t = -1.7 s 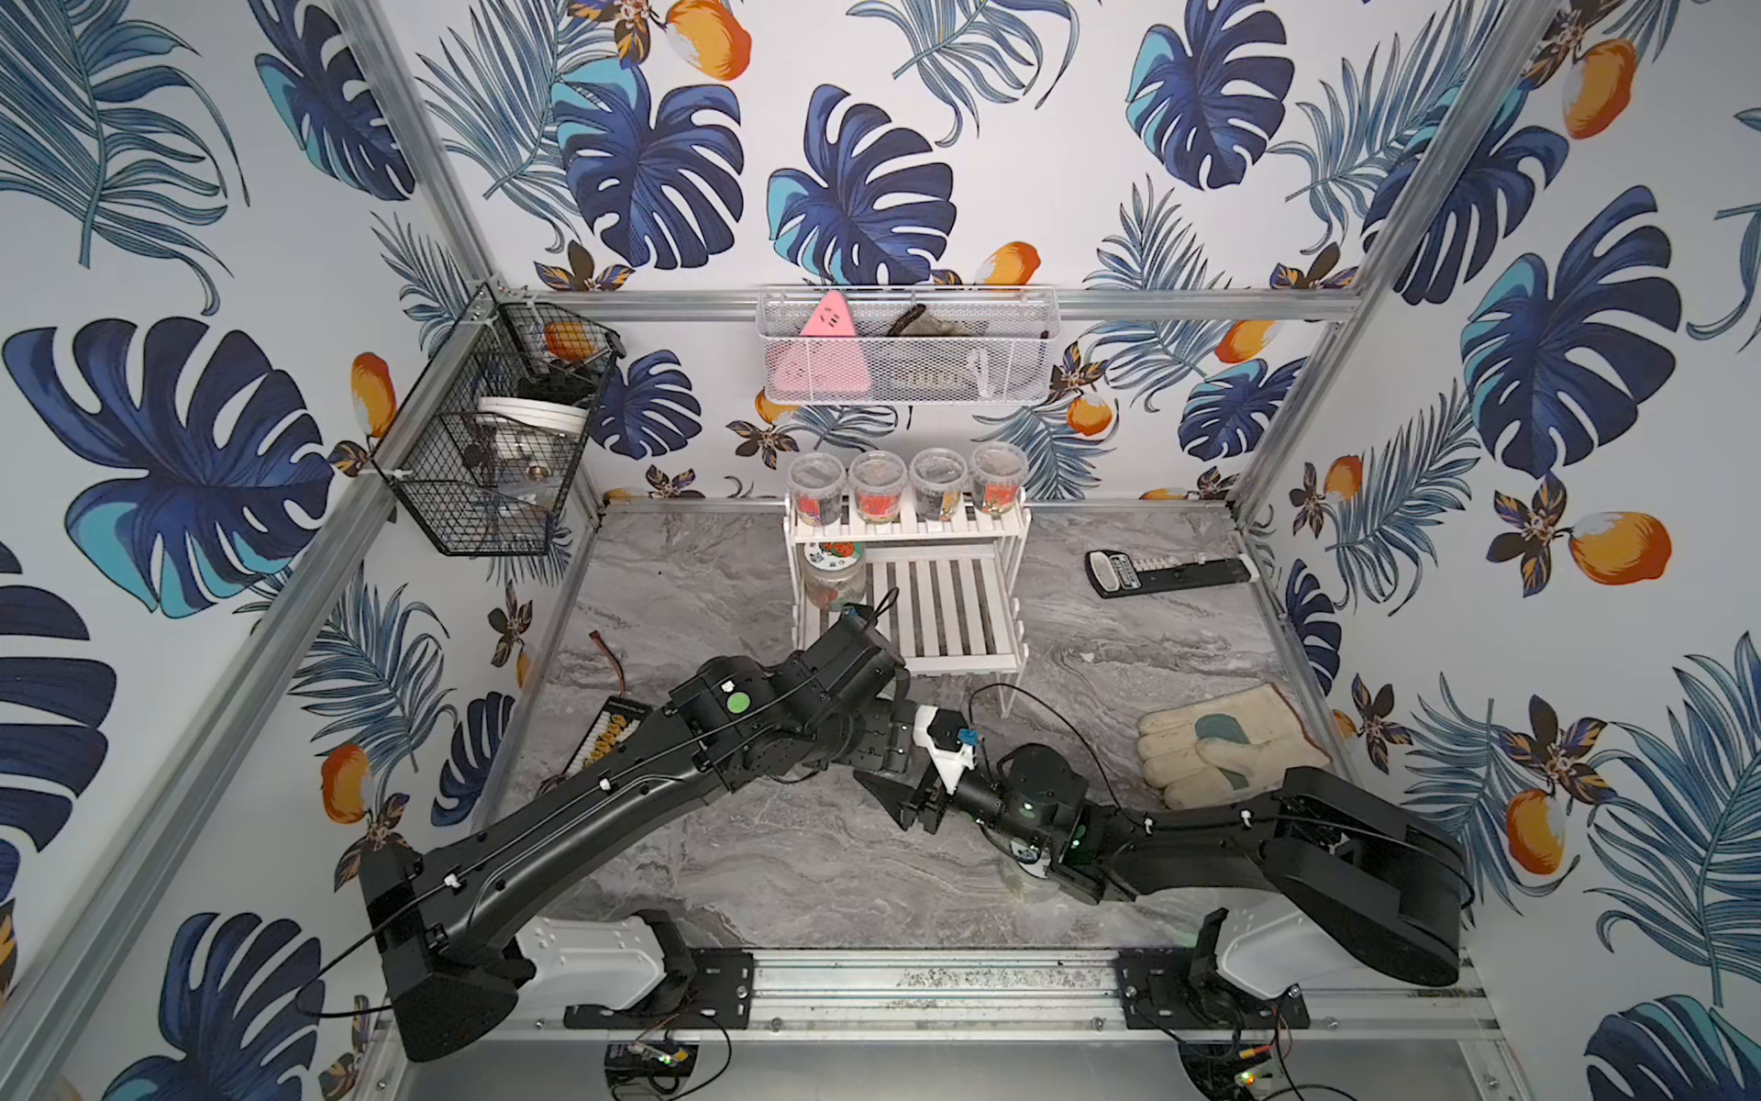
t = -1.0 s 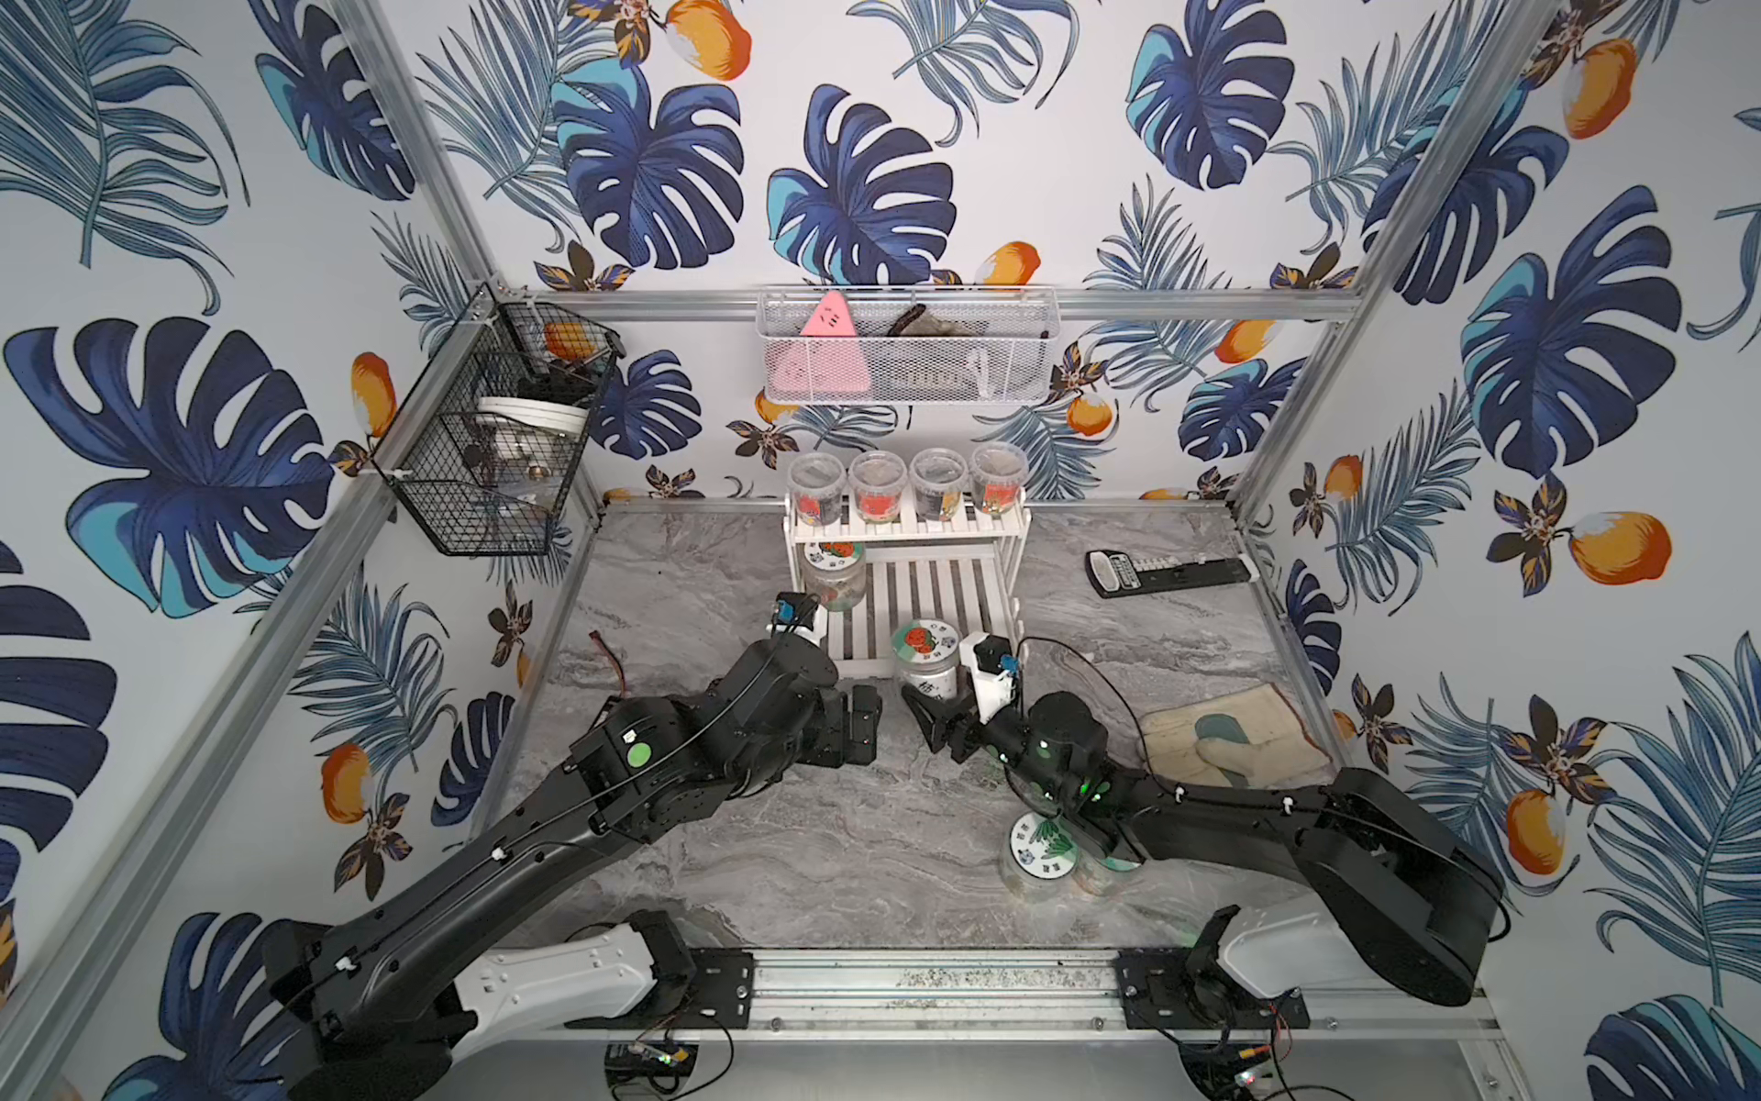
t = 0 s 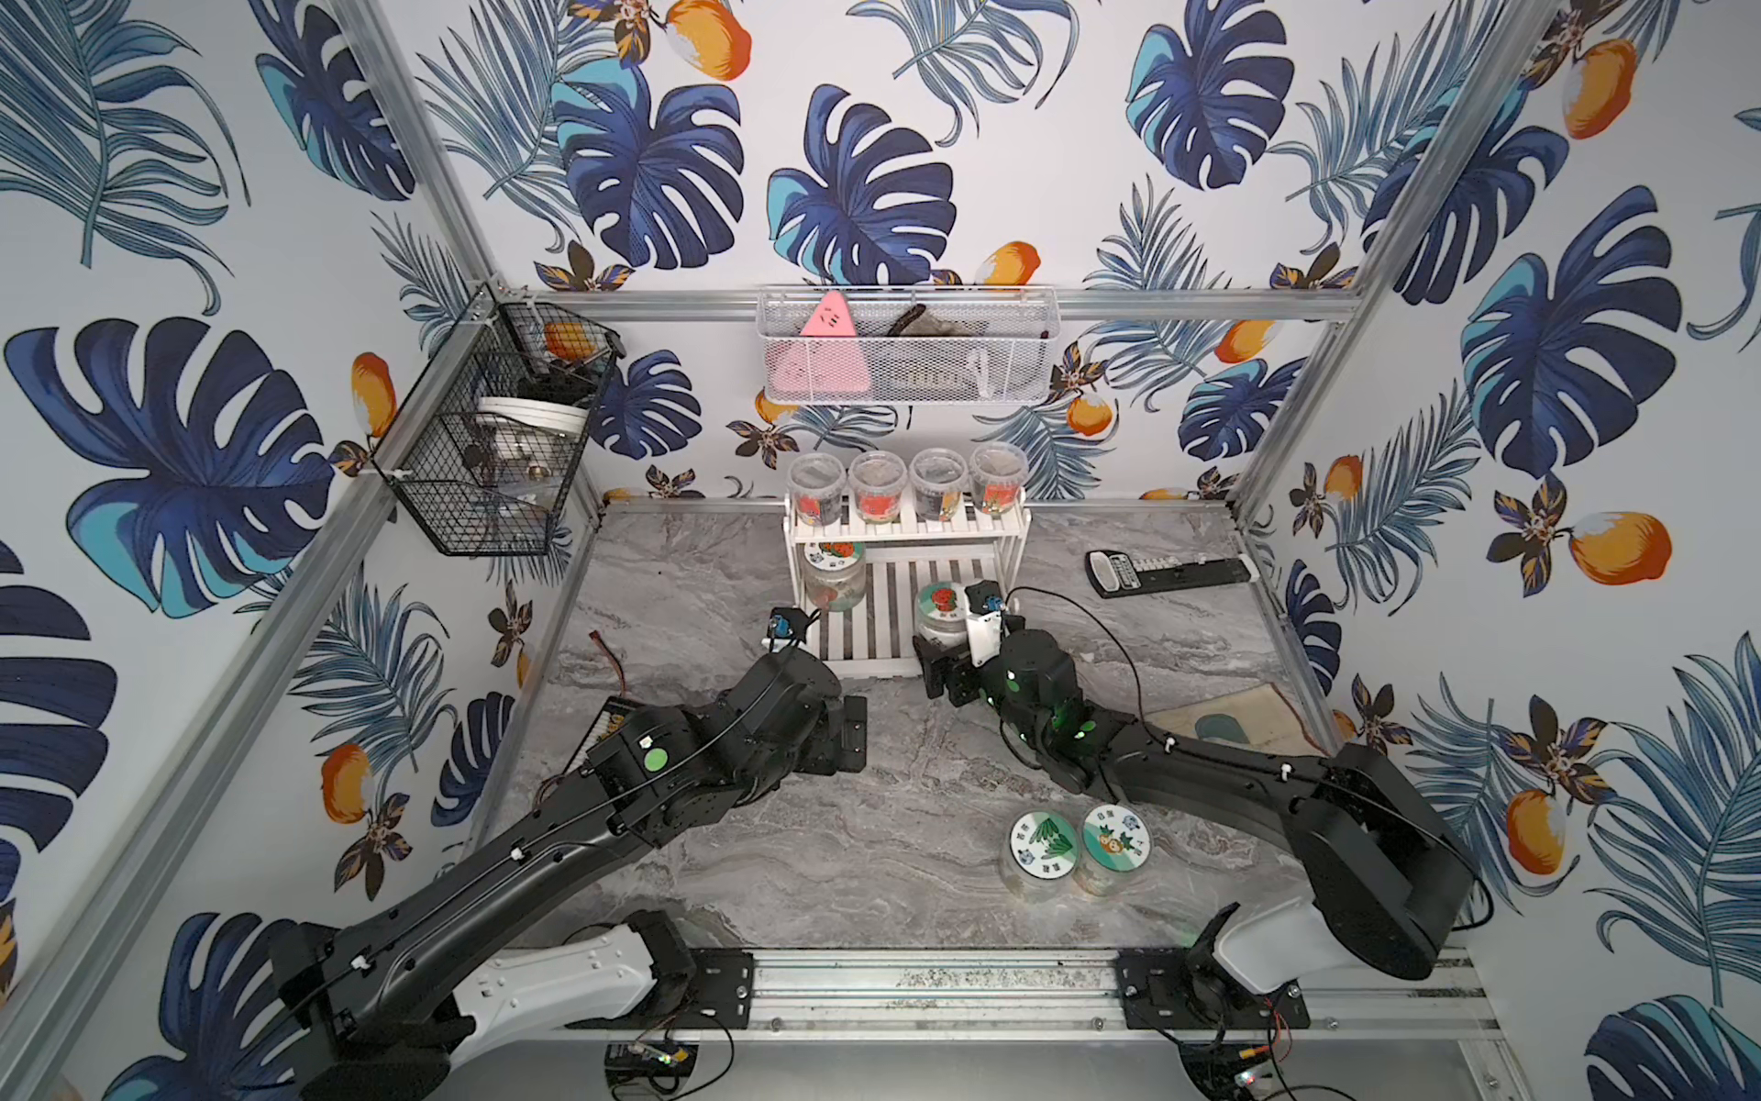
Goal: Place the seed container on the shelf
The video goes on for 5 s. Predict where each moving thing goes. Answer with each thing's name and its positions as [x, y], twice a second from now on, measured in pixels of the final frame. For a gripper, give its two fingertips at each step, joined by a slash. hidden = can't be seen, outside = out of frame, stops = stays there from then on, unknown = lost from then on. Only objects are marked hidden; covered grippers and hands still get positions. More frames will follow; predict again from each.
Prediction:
seed container with red tomato label: [941, 619] [945, 617] [950, 606] [952, 595] [952, 595] [947, 587] [947, 579] [952, 573] stops
robot's right gripper: [916, 639]/[976, 615] [937, 639]/[994, 618] [943, 630]/[990, 620] [939, 616]/[990, 608] [931, 631]/[980, 628] [934, 614]/[974, 615] [934, 594]/[976, 597] [941, 580]/[985, 587] stops

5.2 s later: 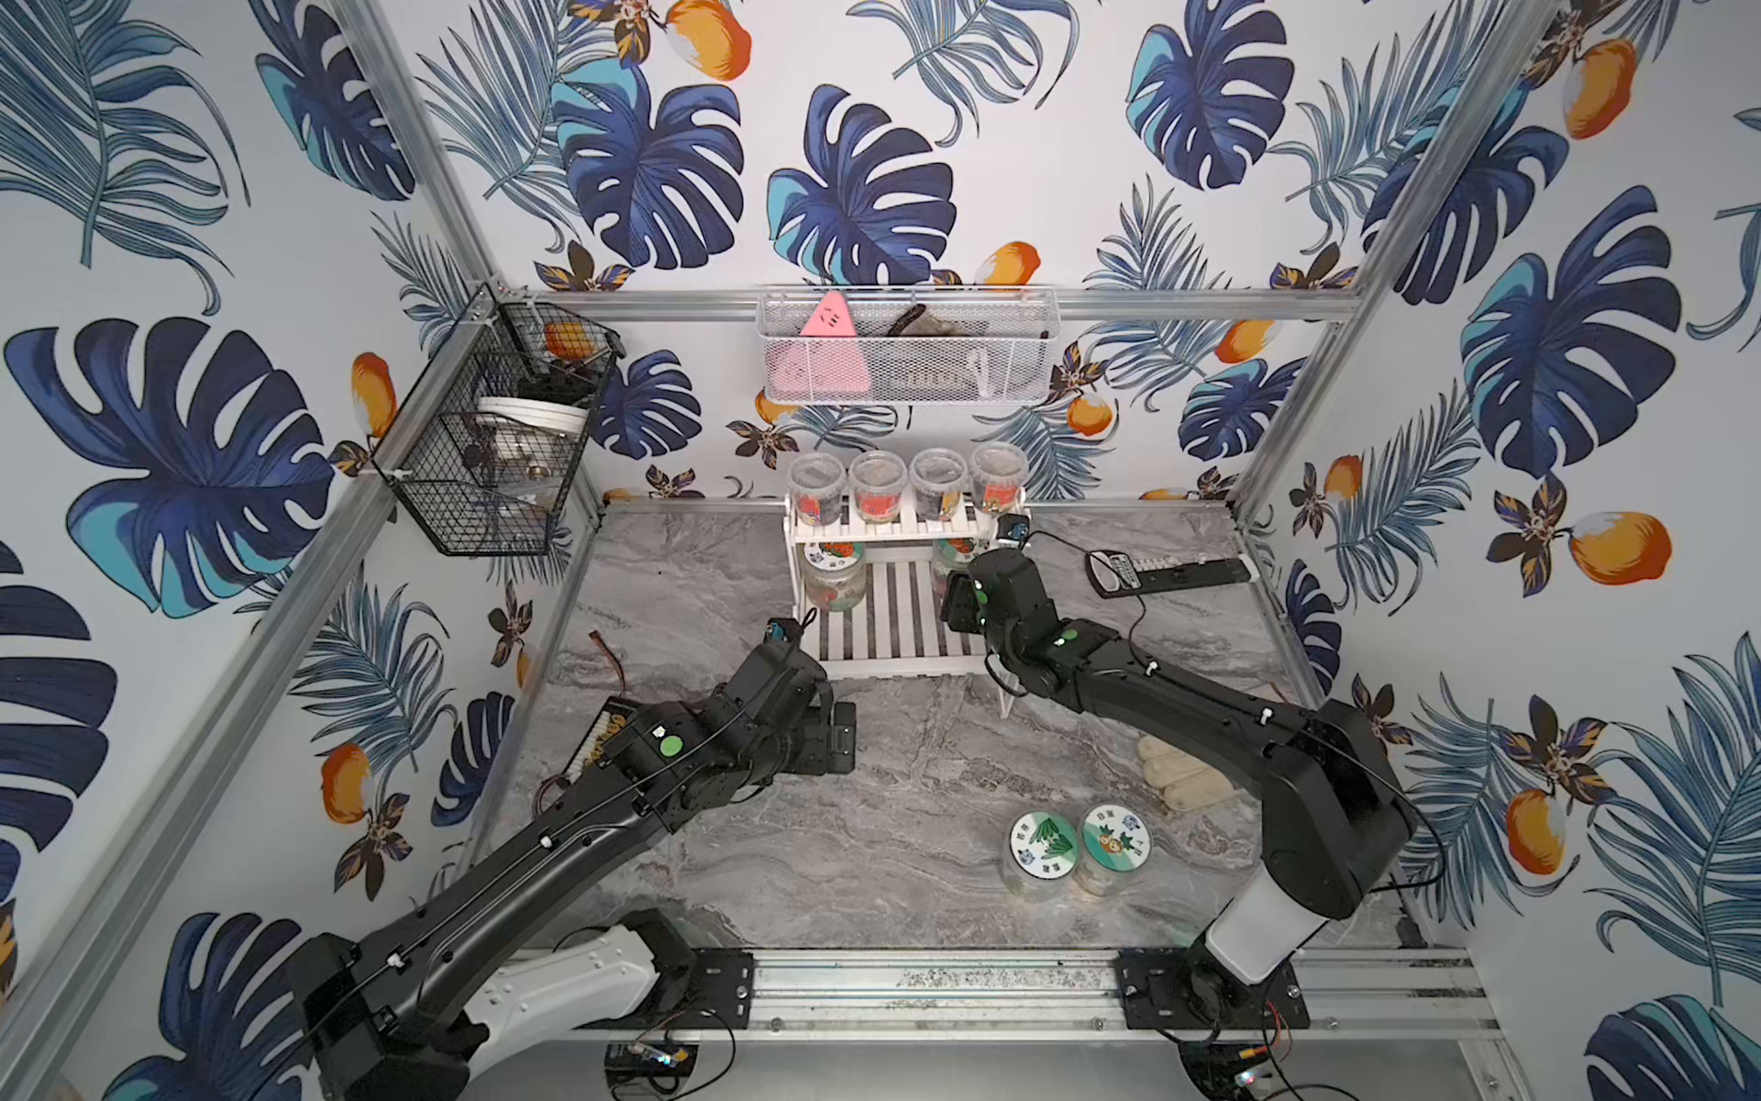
robot's left gripper: [776, 723]/[854, 727] [780, 724]/[857, 730] [856, 751]/[926, 771] [959, 813]/[1027, 865] [1011, 826]/[1073, 889] [1018, 816]/[1079, 880] [1014, 815]/[1074, 878] [1012, 815]/[1072, 877] [999, 804]/[1060, 860] [988, 802]/[1048, 852] [872, 790]/[939, 816]
robot's right gripper: [950, 578]/[997, 584] [941, 595]/[997, 596] [1003, 682]/[1067, 680] [1068, 727]/[1130, 750] [1073, 743]/[1135, 768] [1074, 746]/[1135, 772] [1071, 749]/[1132, 774] [1071, 750]/[1133, 774] [1073, 751]/[1136, 774] [1067, 747]/[1129, 769] [1042, 743]/[1098, 755]

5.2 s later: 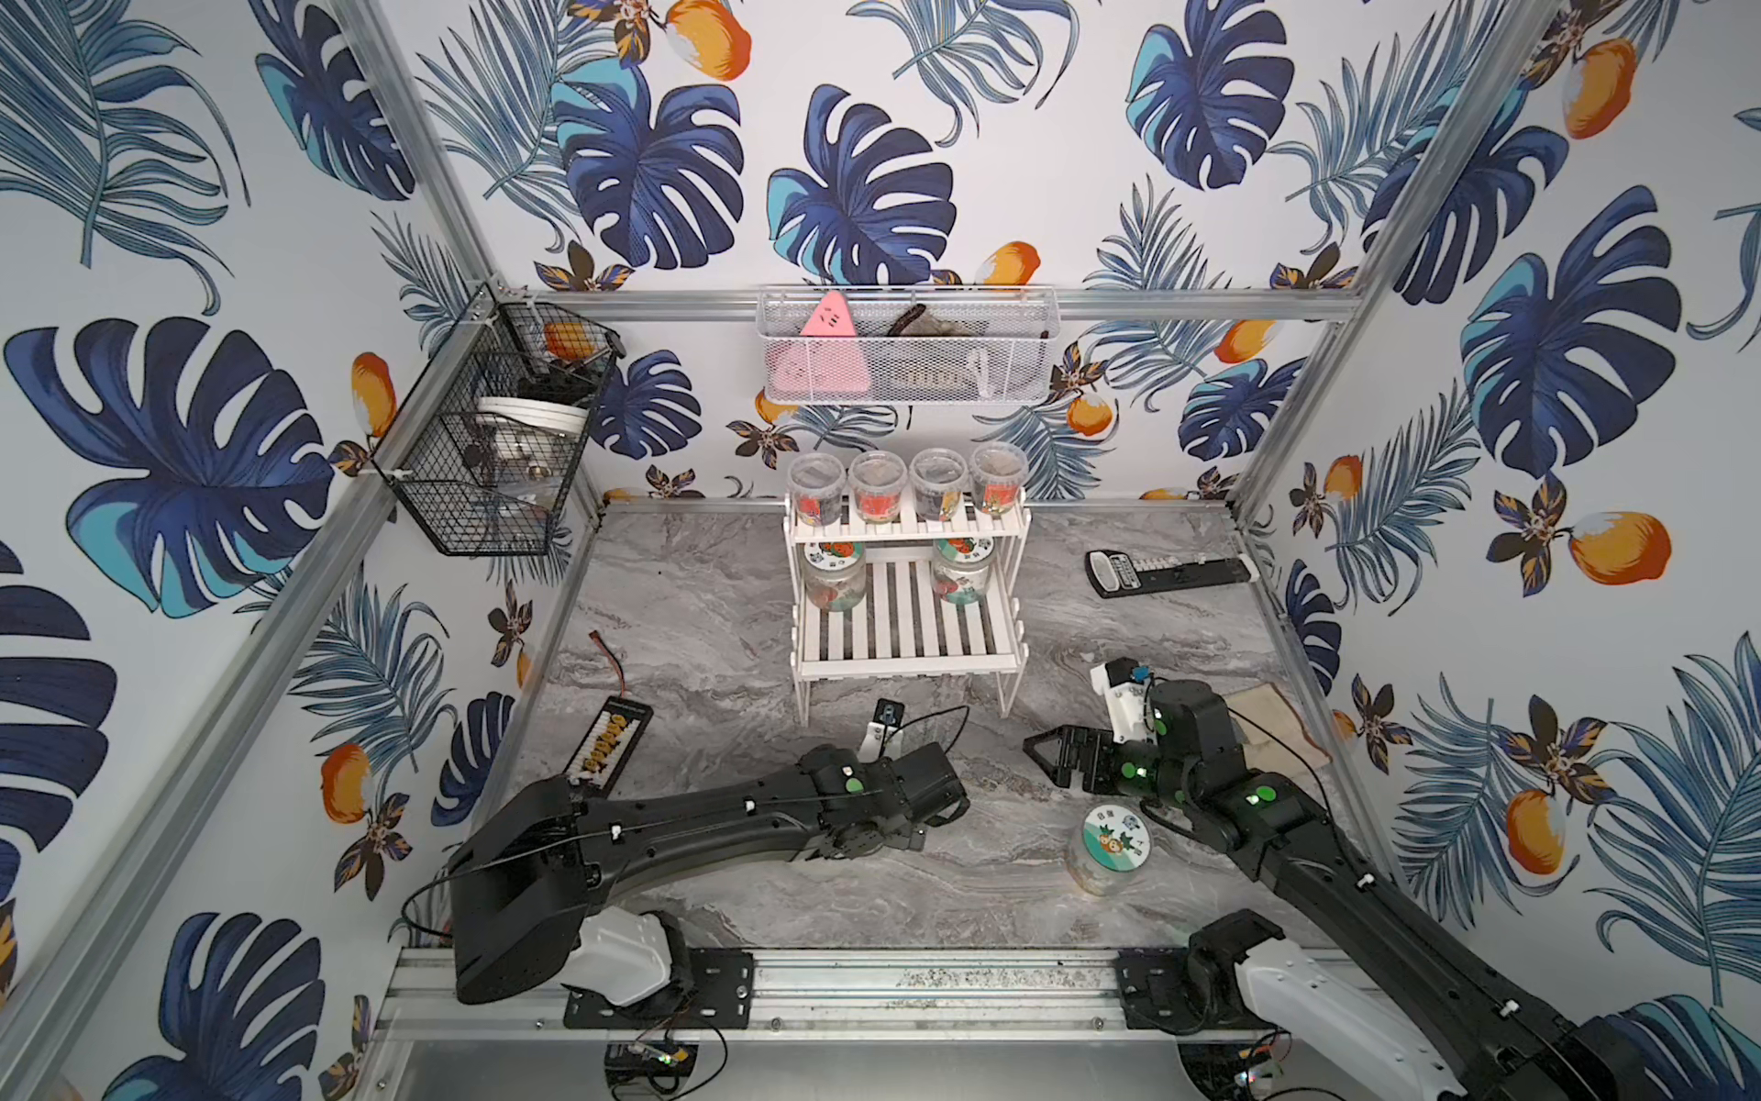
seed container with green leaf label: hidden hidden [875, 815] [875, 787] [875, 776] [877, 778] [878, 781] [878, 782] [880, 777] [883, 763] [879, 727]
robot's left gripper: [839, 790]/[908, 808] [830, 792]/[904, 809] [830, 787]/[898, 802] [836, 742]/[911, 753] [829, 741]/[905, 752] [822, 742]/[898, 753] [814, 741]/[890, 753] [827, 747]/[903, 758] [832, 745]/[907, 756] [825, 738]/[907, 752] [735, 698]/[822, 695]
robot's right gripper: [1024, 746]/[1073, 751] [973, 790]/[1018, 767] [965, 810]/[1005, 772] [922, 843]/[955, 774] [875, 829]/[911, 751] [853, 813]/[893, 740] [846, 805]/[887, 734] [850, 816]/[887, 743] [850, 806]/[884, 740] [853, 792]/[886, 735] [850, 756]/[887, 707]

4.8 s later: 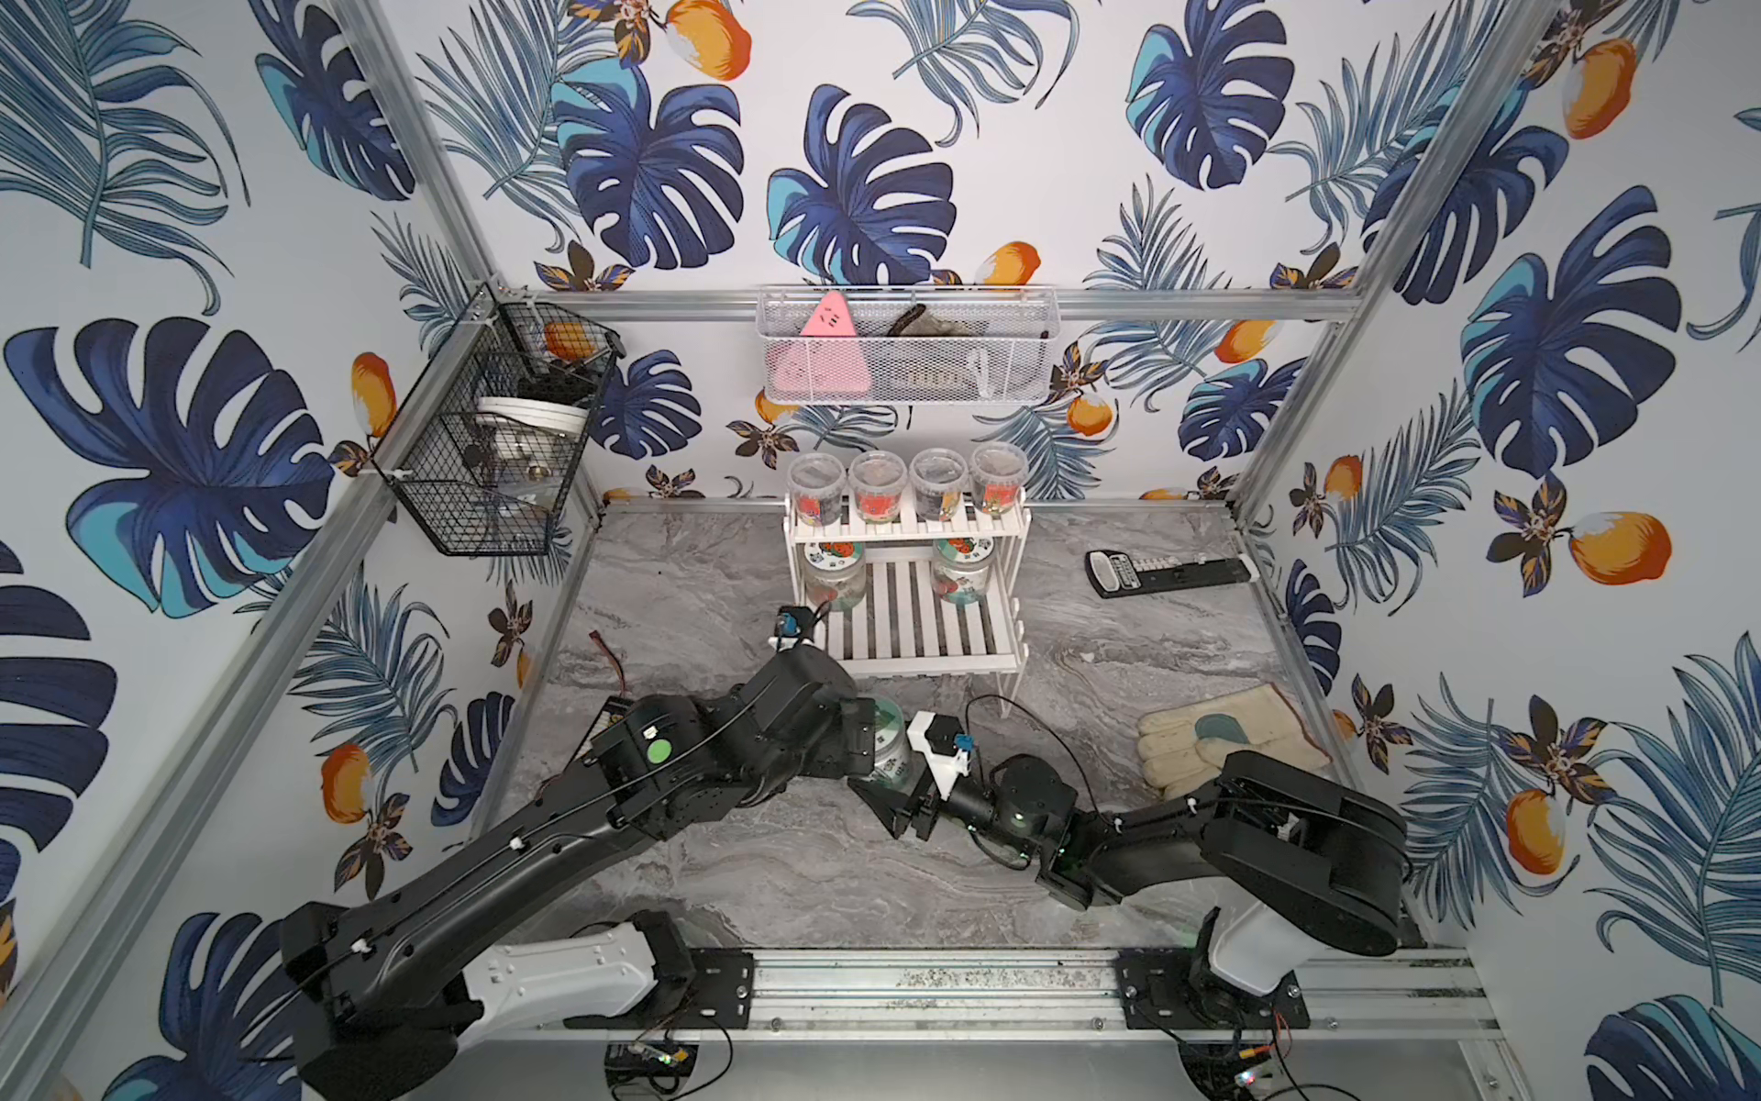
seed container with green leaf label: [886, 751] [865, 677] [848, 636] [839, 622] stops
robot's left gripper: [787, 714]/[871, 720] [693, 714]/[774, 696] [715, 749]/[785, 721] stops
robot's right gripper: [851, 779]/[885, 725] [847, 695]/[890, 657] [820, 657]/[867, 625] [811, 653]/[862, 619] [829, 666]/[882, 631] stops

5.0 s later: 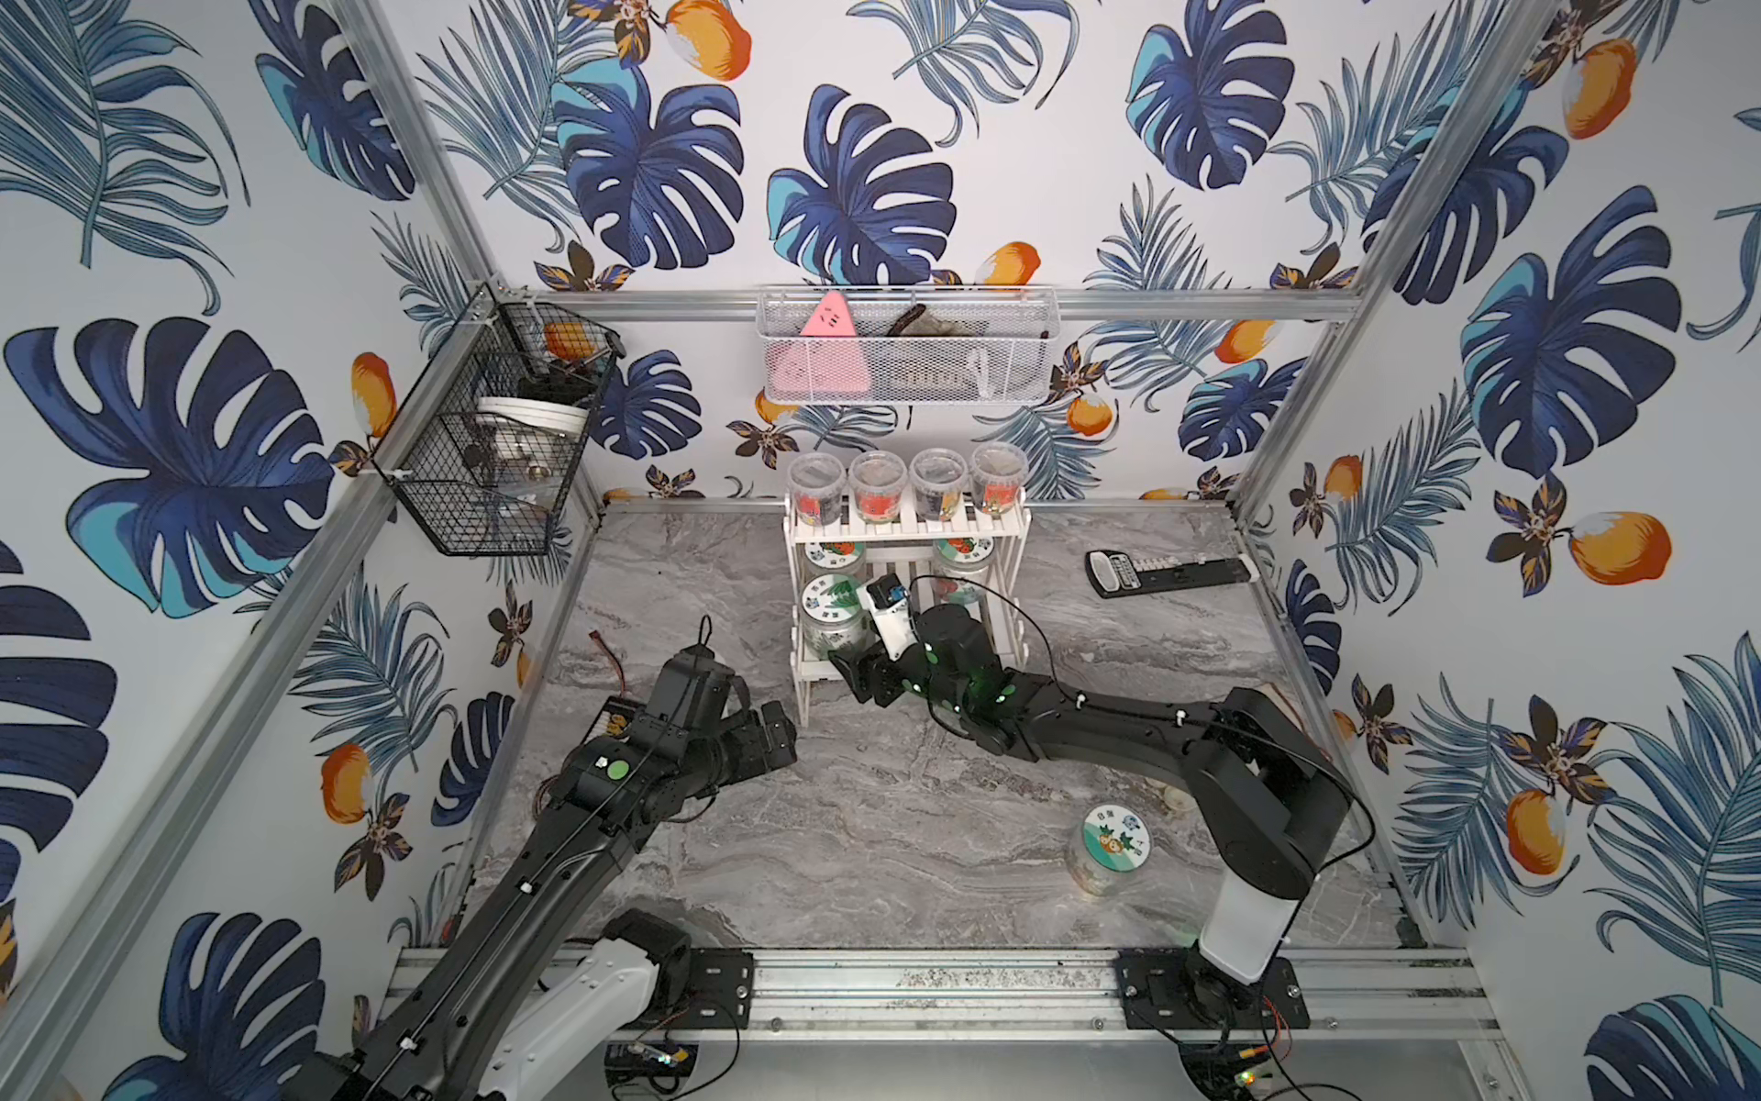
seed container with teal and orange label: [1109, 848] [1109, 848] [1109, 848] [1109, 848] [1109, 848] [1091, 839] [1032, 826] hidden hidden hidden [1029, 845]
robot's left gripper: [724, 754]/[794, 731] [730, 754]/[800, 734] [752, 746]/[819, 732] [873, 791]/[940, 805] [999, 820]/[1071, 867] [983, 808]/[1055, 853] [944, 805]/[1014, 843] [995, 791]/[1059, 848] [1001, 782]/[1059, 841] [999, 776]/[1057, 825] [996, 797]/[1053, 848]
robot's right gripper: [830, 654]/[871, 625] [842, 664]/[889, 631] [913, 680]/[972, 651] [1070, 712]/[1140, 733] [1122, 777]/[1184, 820] [1092, 813]/[1153, 857] [1007, 790]/[1058, 828] [1079, 781]/[1142, 821] [1111, 776]/[1177, 821] stops

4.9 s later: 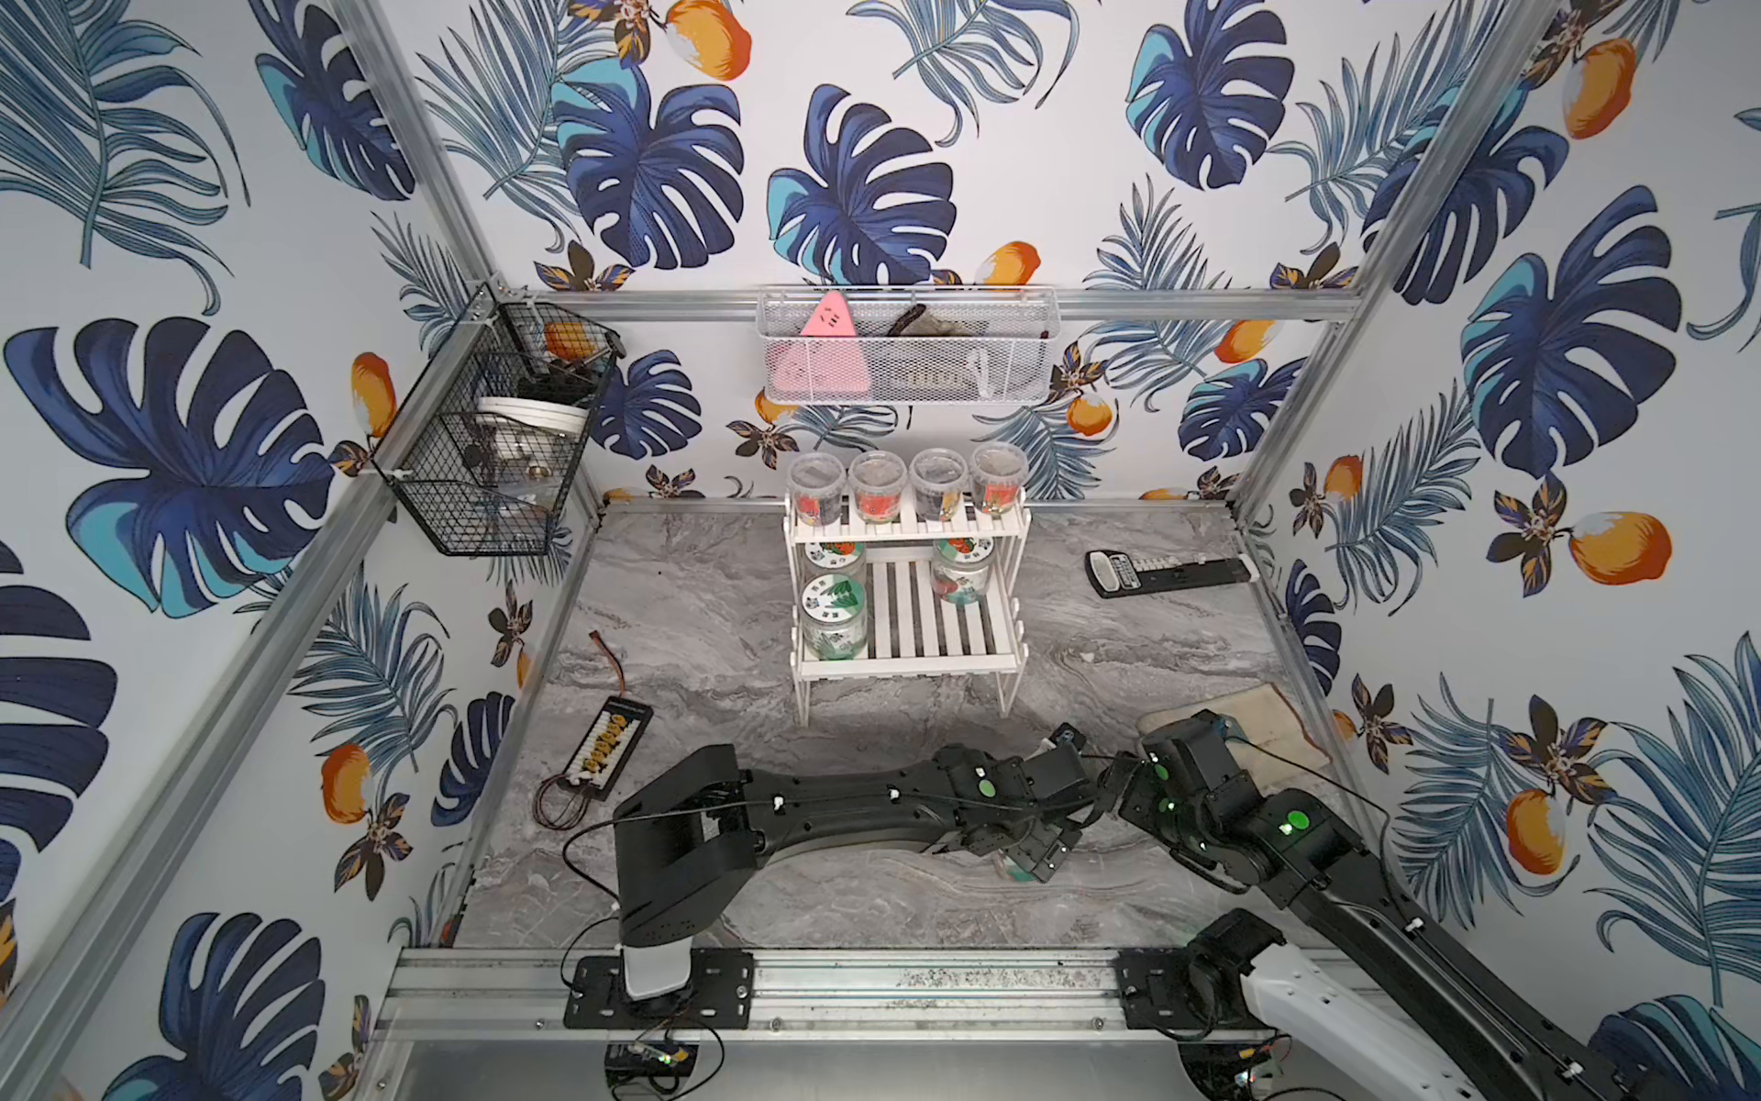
robot's left gripper: [997, 793]/[1055, 844] [1006, 812]/[1055, 868] [995, 812]/[1053, 879] [993, 819]/[1054, 880] [998, 822]/[1056, 881] [912, 769]/[979, 794] [835, 730]/[908, 737] stops
robot's right gripper: [1101, 780]/[1170, 819] [1104, 786]/[1170, 830] [1099, 788]/[1165, 831] [1079, 788]/[1146, 825] [1081, 787]/[1148, 824] [1065, 768]/[1128, 792] [975, 764]/[1006, 733] [926, 789]/[964, 722] [904, 815]/[930, 742] [873, 779]/[912, 712] [857, 771]/[901, 703]

